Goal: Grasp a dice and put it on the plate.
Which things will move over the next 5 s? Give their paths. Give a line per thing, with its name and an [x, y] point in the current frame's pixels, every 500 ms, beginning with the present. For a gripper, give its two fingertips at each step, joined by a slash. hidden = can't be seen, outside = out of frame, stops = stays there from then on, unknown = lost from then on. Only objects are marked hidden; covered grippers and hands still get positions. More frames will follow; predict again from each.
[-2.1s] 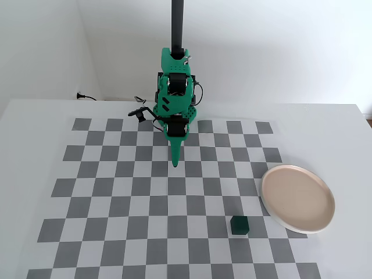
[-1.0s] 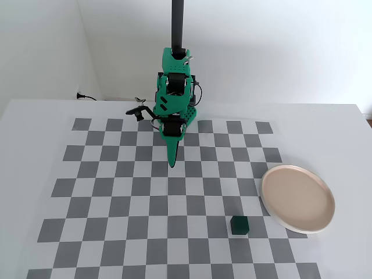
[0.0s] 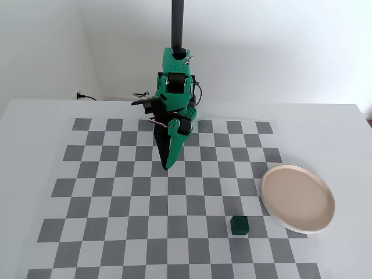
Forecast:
dark green cube: [239, 225] [239, 225] [239, 225] [239, 225] [239, 225] [239, 225] [239, 225] [239, 225] [239, 225] [241, 225] [250, 219]
gripper: [166, 170]/[166, 170] [179, 171]/[181, 171] [200, 169]/[228, 164] [206, 176]/[235, 169] [216, 190]/[244, 182] [231, 205]/[257, 195] [237, 224]/[262, 214] [230, 230]/[253, 221] [231, 232]/[248, 225] [231, 232]/[242, 228] [242, 225]/[253, 220]

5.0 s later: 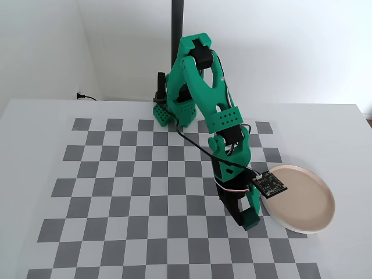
dark green cube: [250, 219] [275, 199] [302, 183] [310, 191] [308, 197] [307, 201] [309, 203] stops
gripper: [242, 225]/[253, 220] [269, 207]/[277, 200] [296, 190]/[301, 183] [307, 198]/[312, 190] [301, 200]/[307, 191] [298, 201]/[309, 188] [300, 190]/[313, 177] [281, 182]/[299, 170] [253, 164]/[273, 154] [230, 167]/[253, 160] [210, 169]/[232, 165]

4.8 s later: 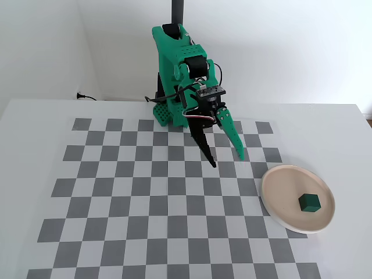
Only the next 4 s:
gripper: [217, 169]/[241, 163] [202, 168]/[223, 164] [192, 170]/[209, 168] [187, 172]/[203, 169] [176, 172]/[187, 173] [167, 171]/[169, 173] [170, 167]/[170, 167] stops

